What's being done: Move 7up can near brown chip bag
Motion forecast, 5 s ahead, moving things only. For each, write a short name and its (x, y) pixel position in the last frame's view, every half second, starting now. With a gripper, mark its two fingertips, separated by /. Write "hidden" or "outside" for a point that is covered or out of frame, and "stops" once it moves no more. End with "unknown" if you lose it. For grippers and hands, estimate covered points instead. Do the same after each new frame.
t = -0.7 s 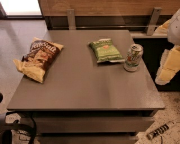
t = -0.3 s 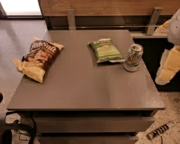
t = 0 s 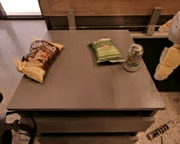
robot gripper: (158, 78)/(159, 30) (155, 71)/(163, 31) (152, 67)/(164, 34) (150, 65)/(161, 38) (148, 65)/(157, 43) (147, 66)/(155, 45) (142, 68)/(150, 44) (136, 68)/(144, 45) (128, 64)/(136, 47) (127, 59)/(131, 49) (126, 58)/(131, 49)

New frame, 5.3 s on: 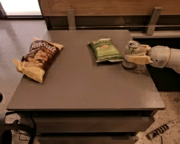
7up can: (131, 55) (125, 51) (118, 48) (100, 52) (88, 54) (80, 54) (73, 58) (61, 66) (54, 71) (49, 76) (48, 77)
robot gripper: (125, 58)/(130, 48) (118, 55)/(124, 44) (111, 52)/(117, 41) (93, 57)/(98, 43) (82, 59)/(86, 45) (74, 60)/(78, 46) (66, 64)/(69, 50) (54, 72)/(57, 57) (46, 77)/(50, 62) (42, 82)/(46, 67) (40, 83)/(44, 68)

